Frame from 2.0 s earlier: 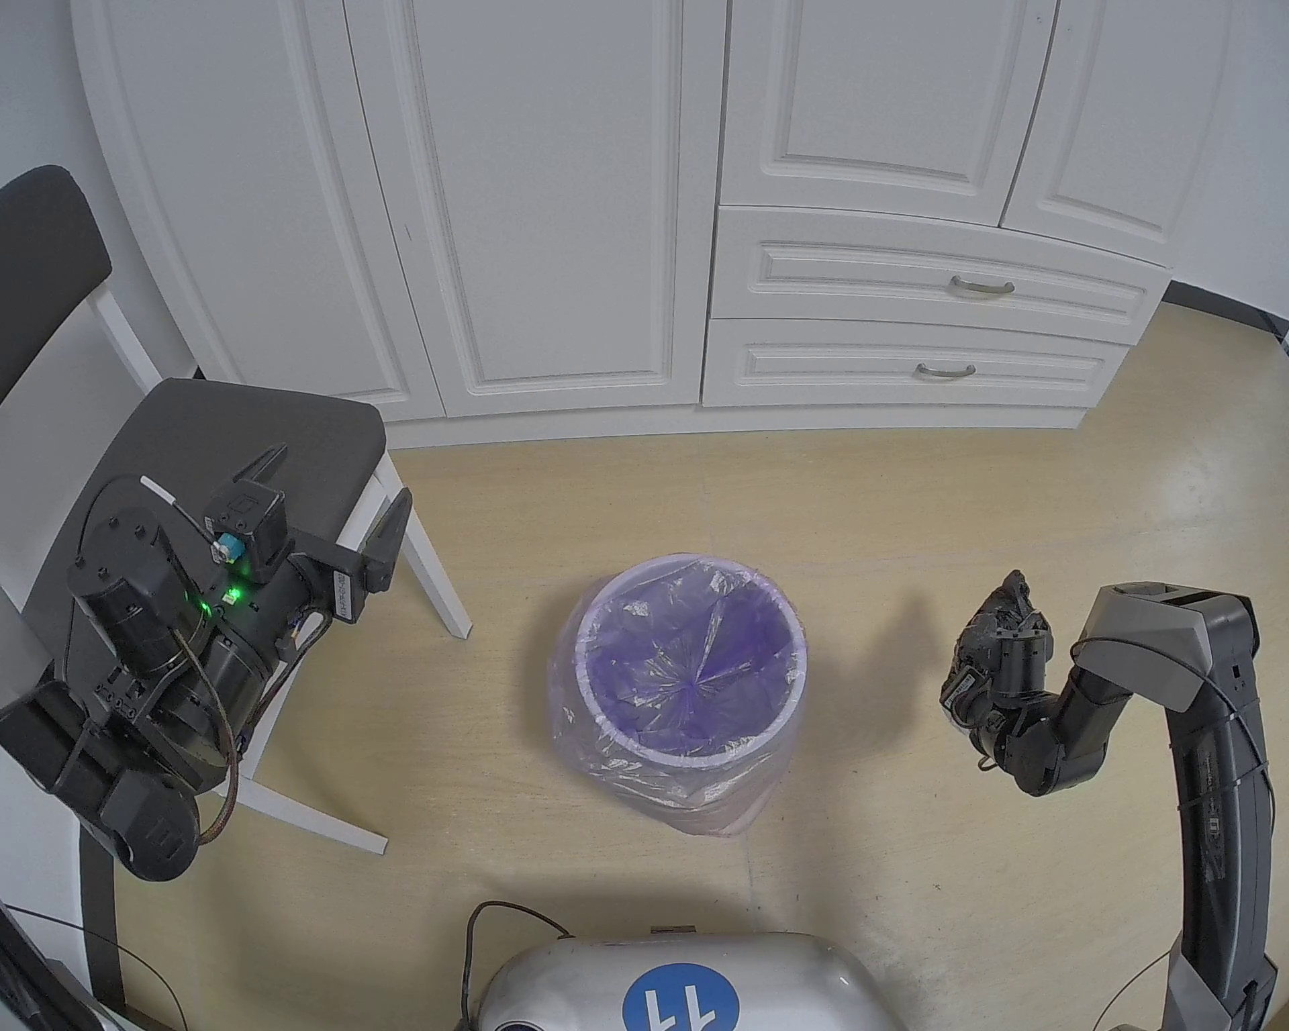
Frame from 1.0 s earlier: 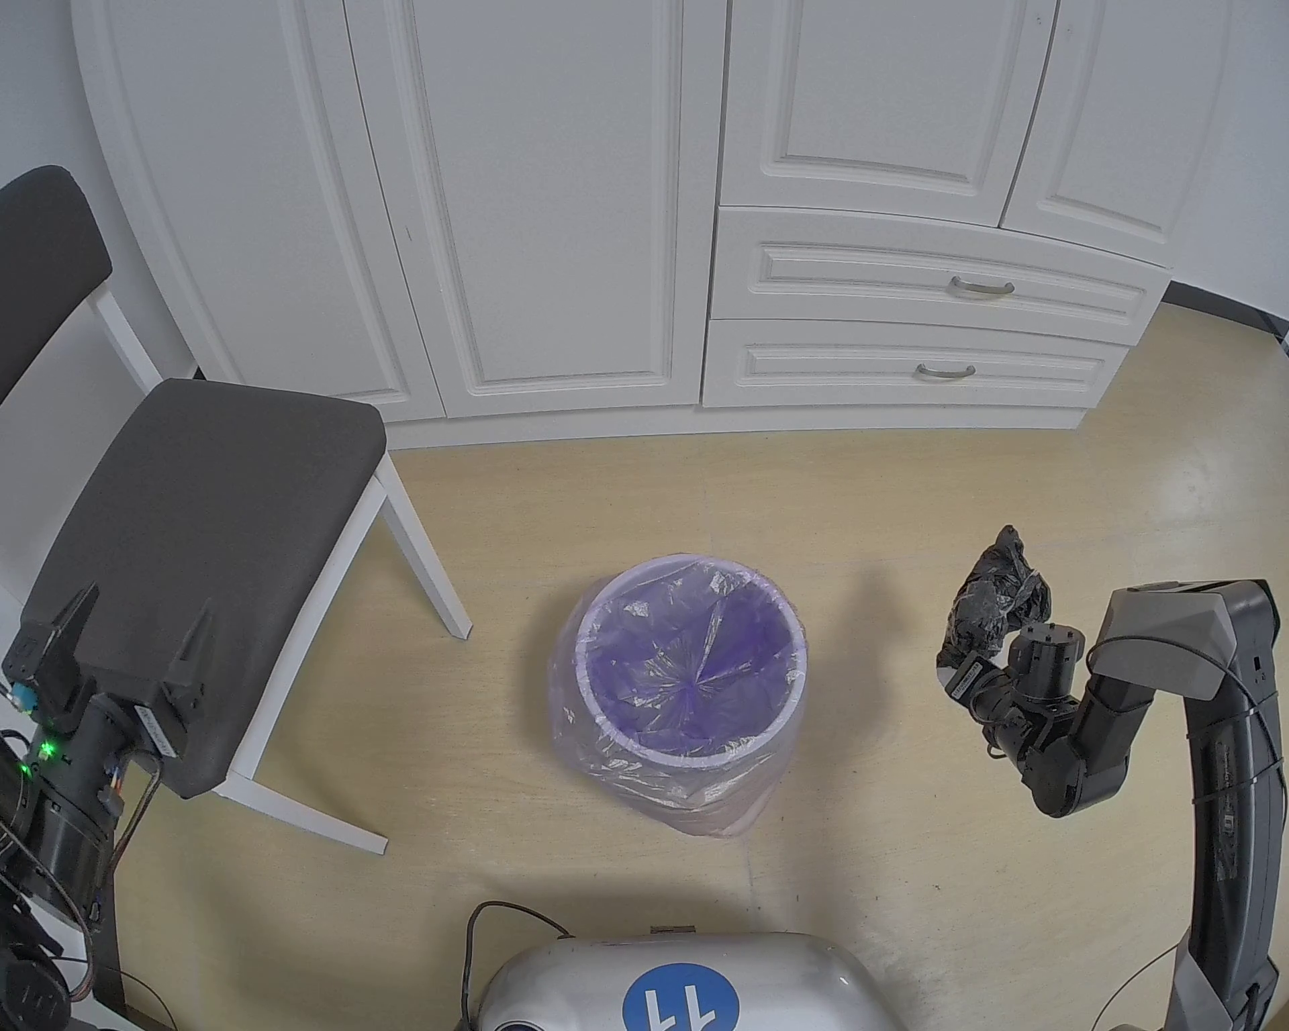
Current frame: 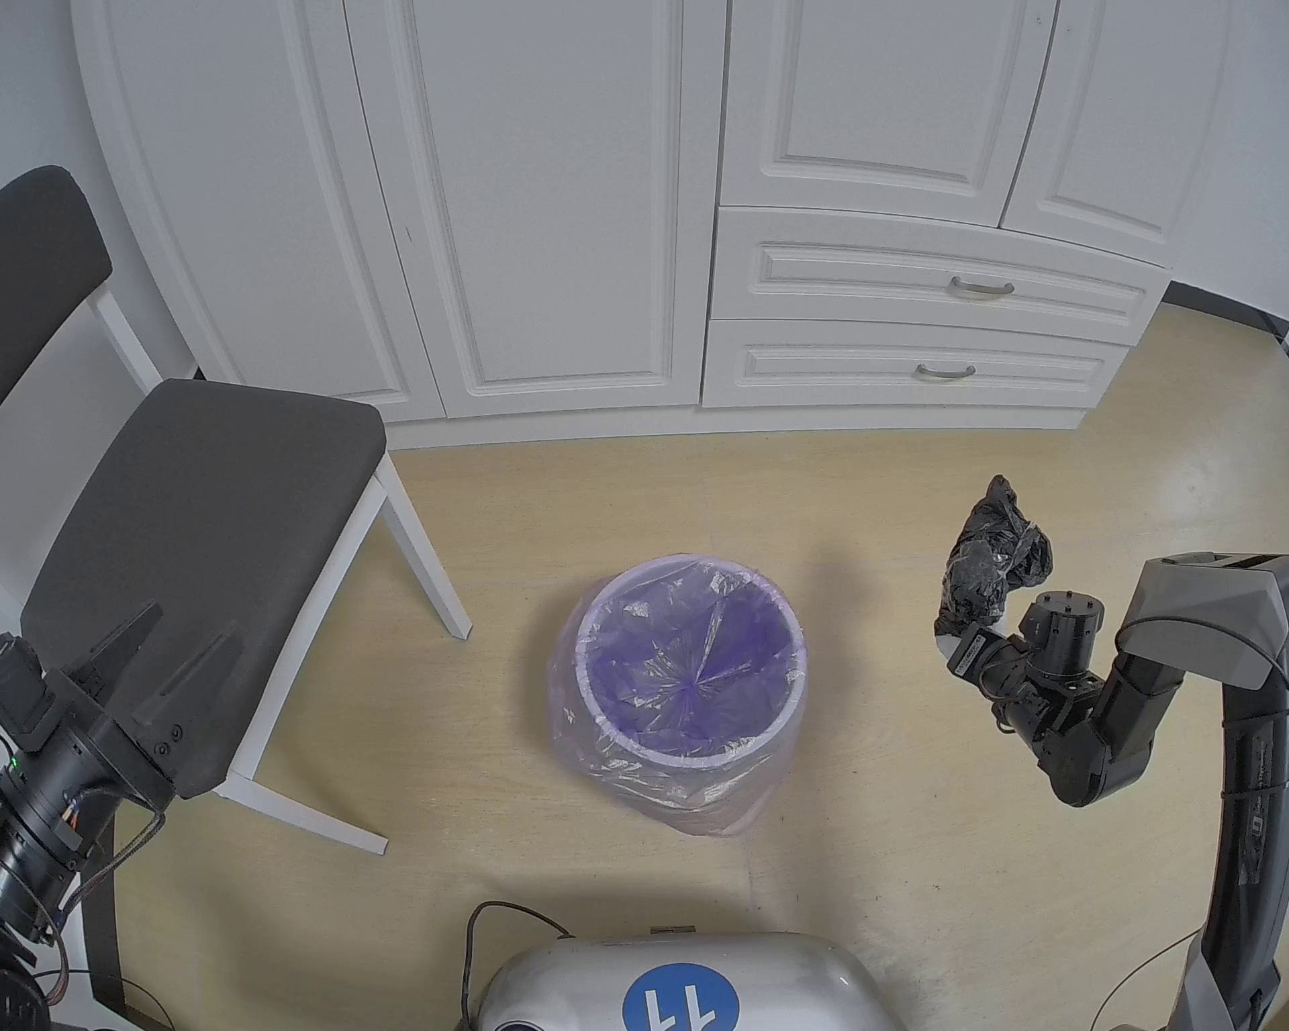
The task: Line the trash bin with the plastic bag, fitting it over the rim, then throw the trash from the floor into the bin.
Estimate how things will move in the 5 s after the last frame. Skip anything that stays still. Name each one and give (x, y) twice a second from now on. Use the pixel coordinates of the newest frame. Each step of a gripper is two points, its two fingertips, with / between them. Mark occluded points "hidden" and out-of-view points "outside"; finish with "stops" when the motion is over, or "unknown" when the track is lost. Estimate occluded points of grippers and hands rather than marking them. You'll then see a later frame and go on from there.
crumpled black and white plastic trash: (989, 562) (993, 555) (986, 539) (926, 487) (835, 442) (723, 418) (634, 414) (643, 493) (653, 572) (680, 631) (701, 668)
robot's left gripper: (160, 616)/(236, 638) (140, 567)/(203, 575) (150, 589)/(213, 595) (153, 624)/(236, 656) (151, 619)/(236, 654) (145, 611)/(232, 654) (145, 611)/(233, 659) (143, 607)/(230, 653) (150, 612)/(237, 659) stops
robot's right gripper: (968, 633)/(973, 636) (988, 626)/(994, 629) (971, 620)/(977, 623) (918, 580)/(927, 579) (866, 548)/(876, 546) (784, 563)/(794, 559) (637, 522)/(648, 517) (613, 583)/(623, 578) (675, 647)/(684, 644) (704, 684)/(712, 681) (734, 732)/(741, 728)

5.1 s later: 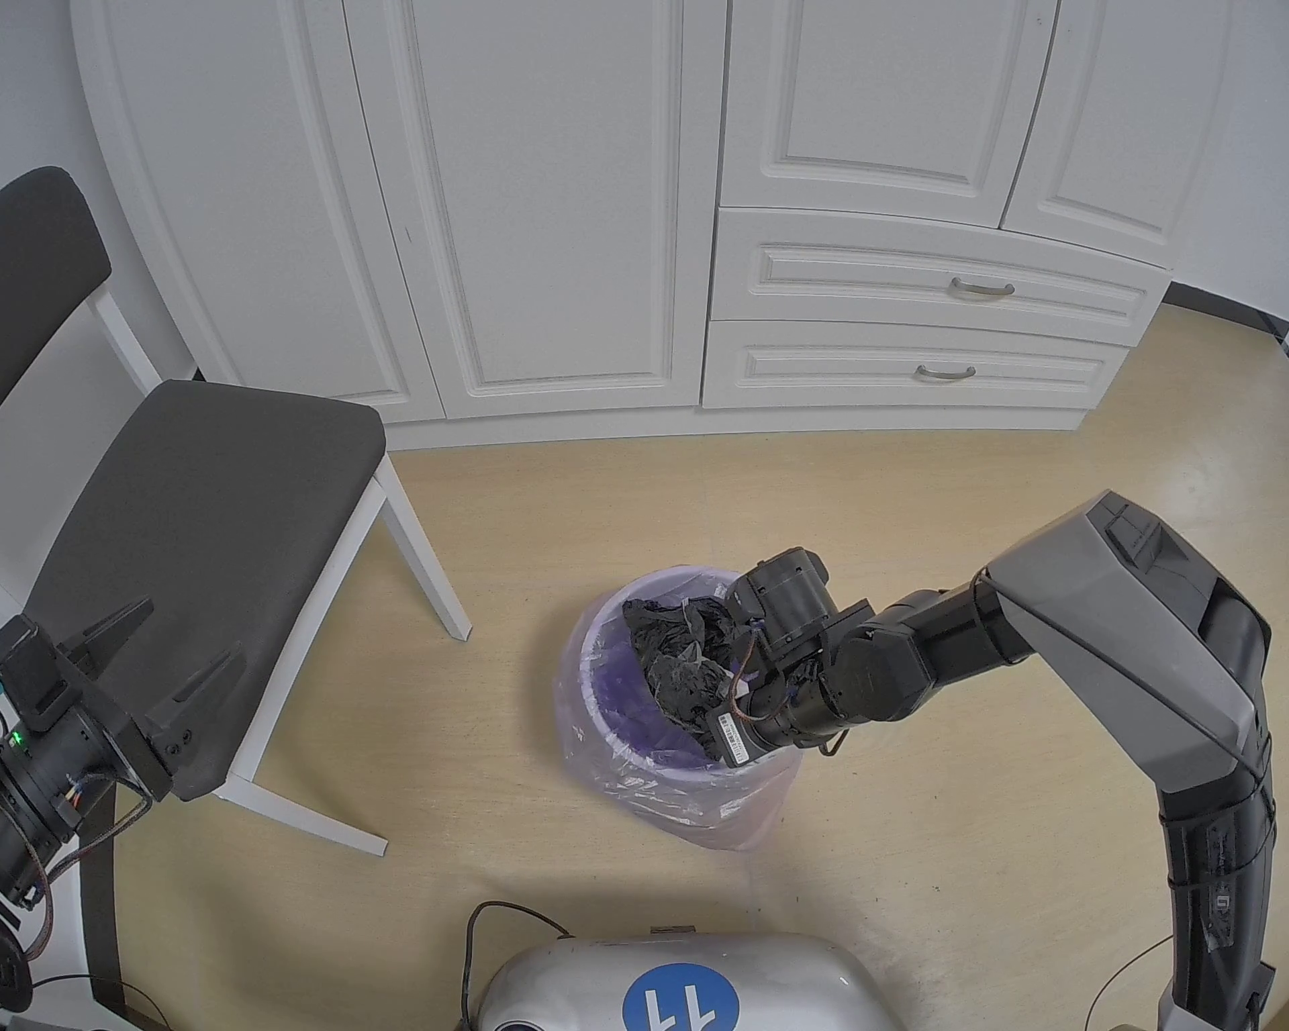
crumpled black and white plastic trash: (705, 675) (696, 645) (689, 626) (690, 625) (702, 637) (719, 658) (708, 650) (715, 654) (725, 660) stops
robot's left gripper: (152, 612)/(239, 656) (152, 612)/(239, 656) (157, 615)/(244, 662) (157, 616)/(244, 664) (157, 617)/(244, 665) (153, 612)/(239, 661) (147, 604)/(233, 653) (141, 596)/(228, 642) (135, 590)/(220, 632) stops
robot's right gripper: (735, 731)/(743, 727) (729, 703)/(736, 699) (705, 666)/(714, 663) (729, 697)/(737, 694) (710, 674)/(718, 672) (743, 701)/(751, 698) (728, 698)/(736, 695) (740, 703)/(748, 701) (735, 697)/(744, 695) (730, 696)/(738, 694) (755, 701)/(763, 698)

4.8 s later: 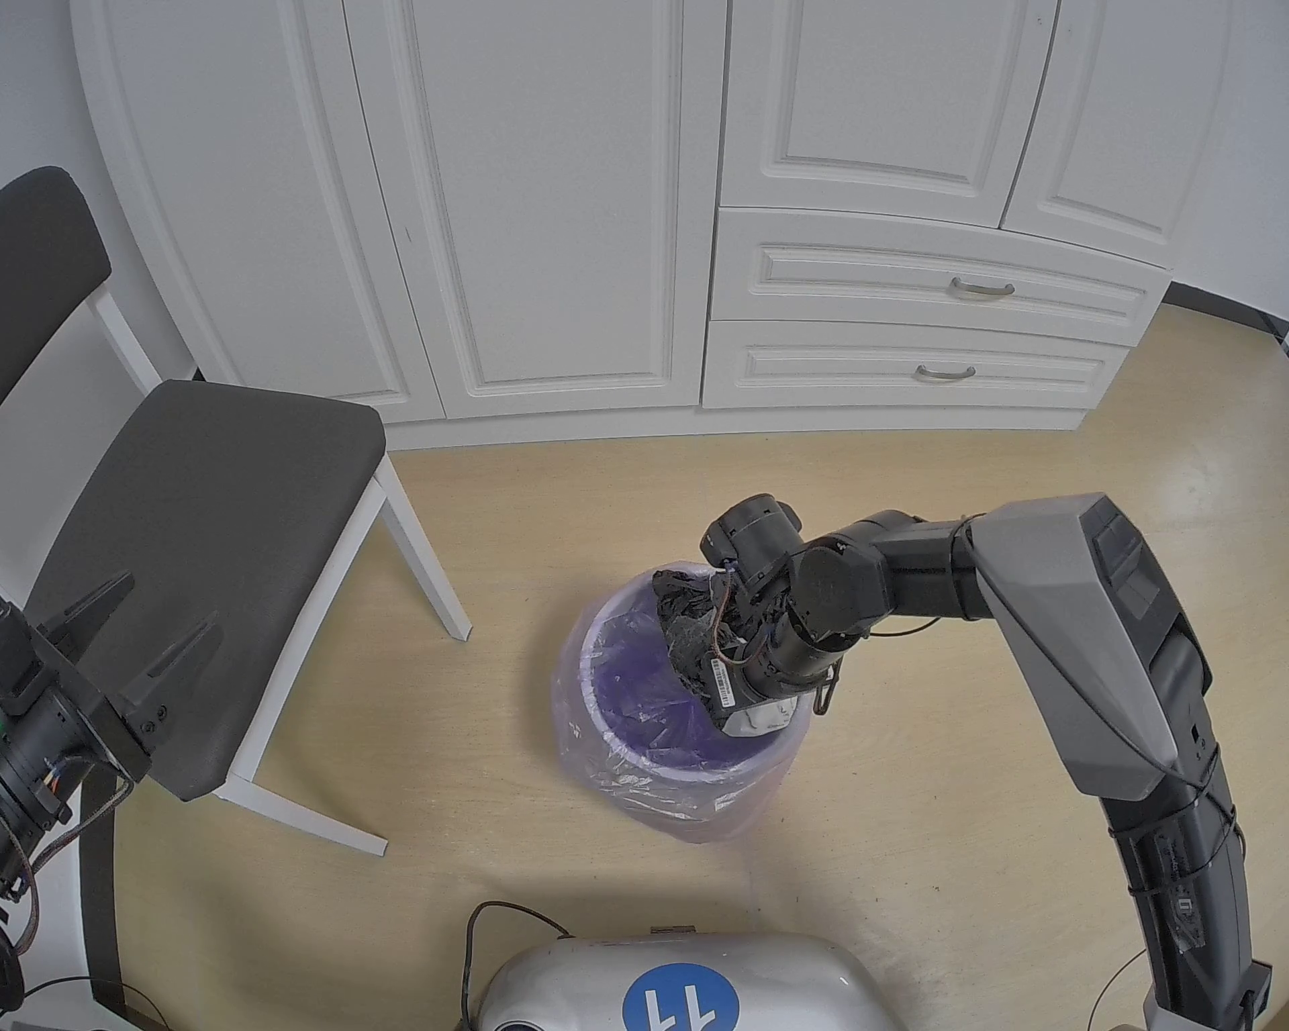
crumpled black and white plastic trash: (725, 654) (734, 683) (740, 699) (713, 705) (699, 707) stops
robot's left gripper: (133, 587)/(217, 627) (133, 590)/(217, 630) (134, 591)/(218, 632) (134, 591)/(218, 631) (135, 591)/(218, 632) (130, 586)/(213, 629) (127, 583)/(210, 628) (137, 607)/(222, 648) (139, 661)/(229, 698) (51, 560)/(145, 587) outside/(60, 527)
robot's right gripper: (740, 698)/(749, 696) (772, 723)/(780, 719) (745, 737)/(786, 717) (716, 703)/(806, 666) (728, 647)/(823, 615) (758, 654)/(861, 628) (878, 666)/(977, 649) (976, 625)/(1060, 634) (1014, 671)/(1098, 663) (1074, 590)/(1163, 572) (1201, 544)/(1276, 524)

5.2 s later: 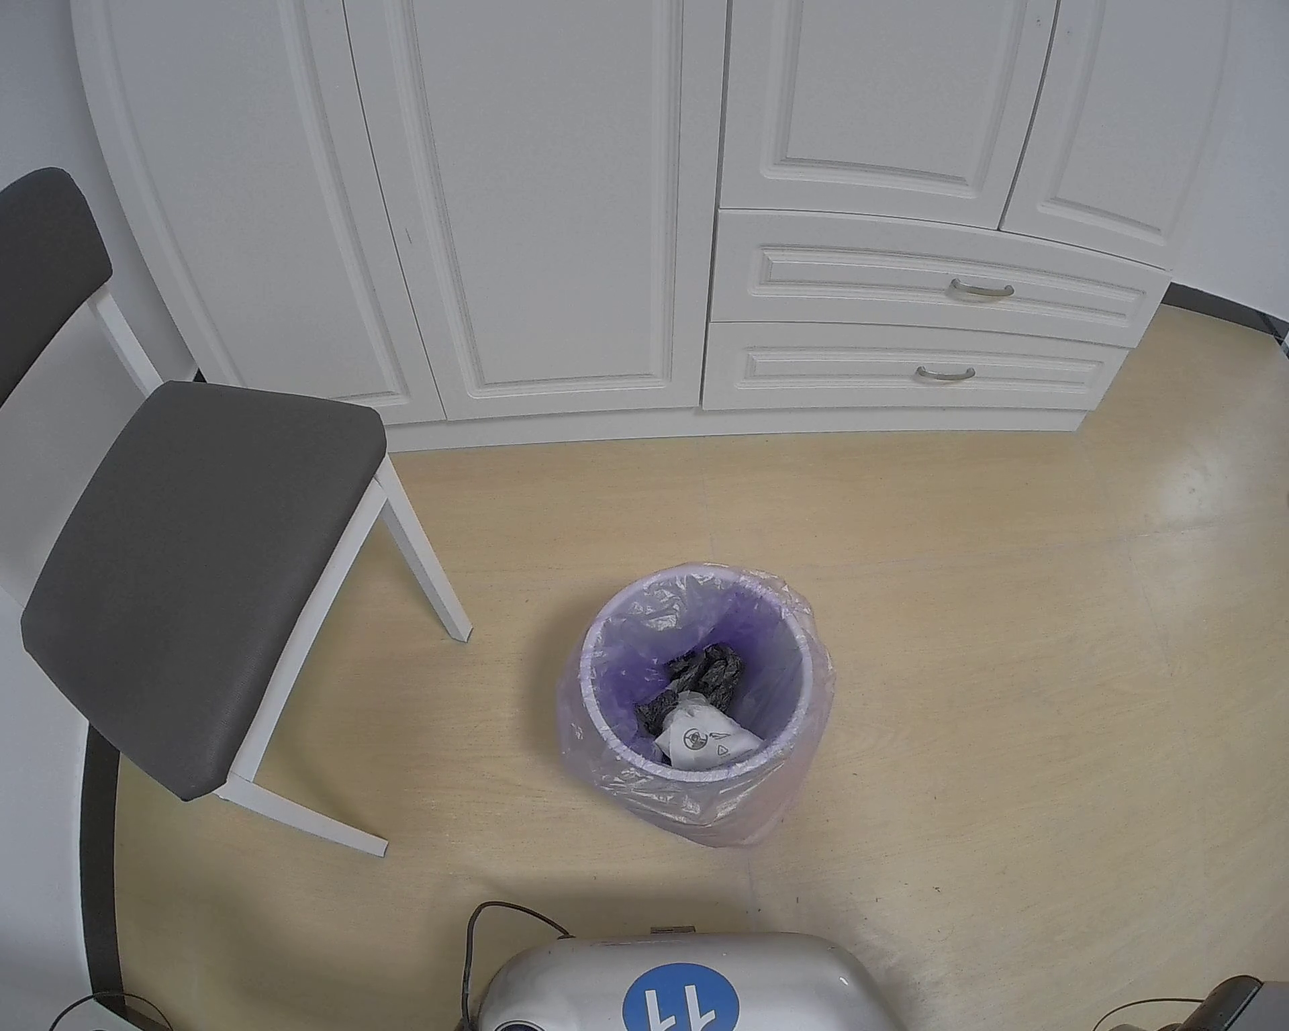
robot's left gripper: outside outside outside outside outside/(4, 820) (34, 851)/(122, 890) (58, 868)/(153, 917) stops
robot's right gripper: outside (705, 22)/outside outside outside outside (1267, 809)/outside (1273, 804)/outside (1240, 838)/outside (1210, 866)/(1285, 813) (1225, 851)/outside (1240, 837)/outside

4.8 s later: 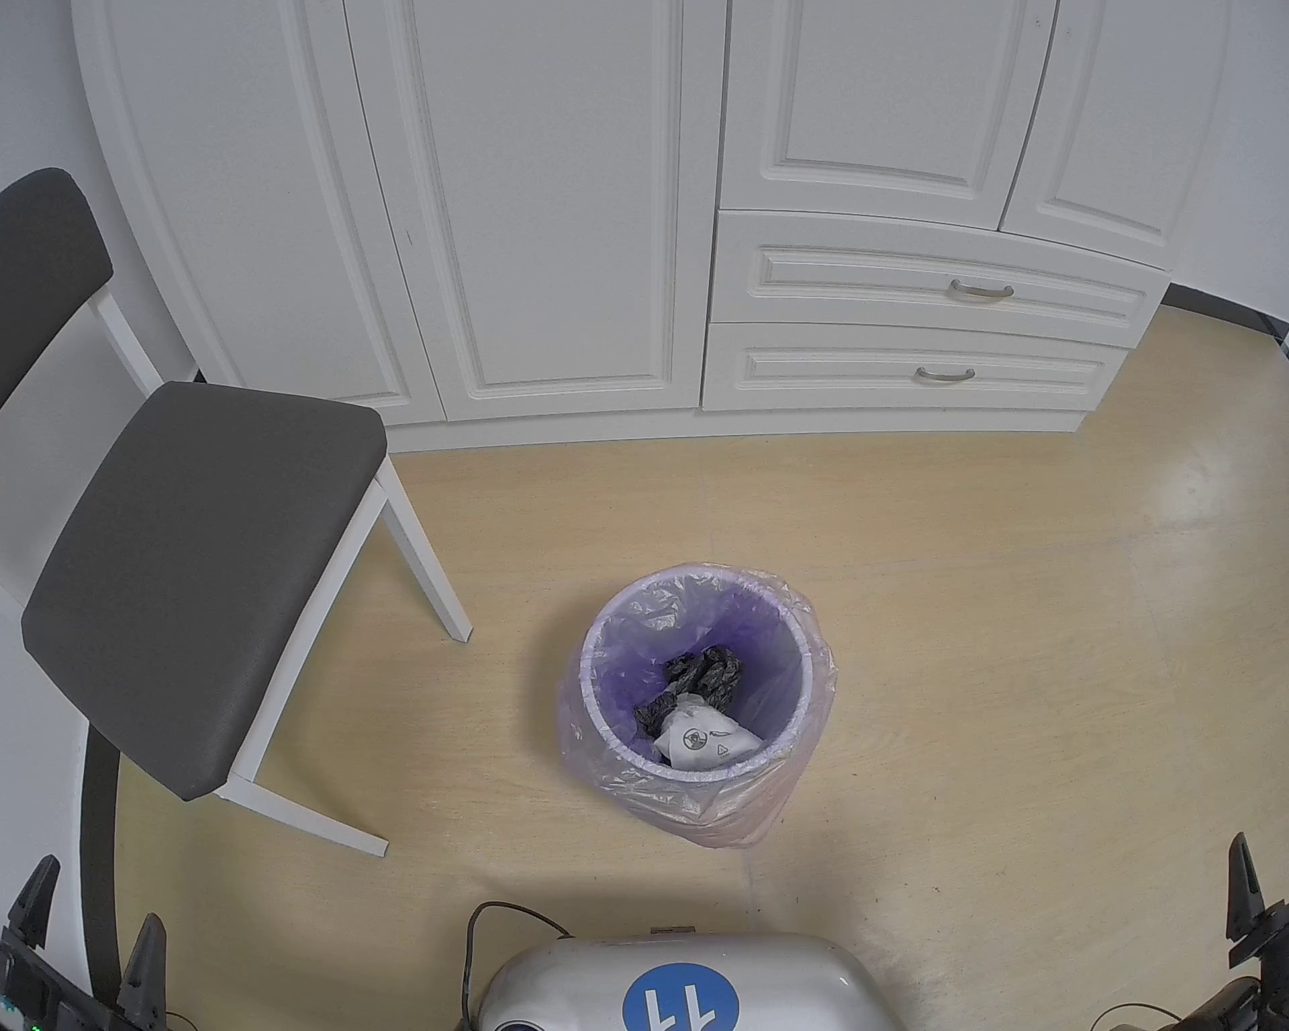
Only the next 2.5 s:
robot's right gripper: (1241, 837)/outside (1249, 827)/outside (1208, 868)/(1279, 823) (1197, 879)/(1268, 832) stops

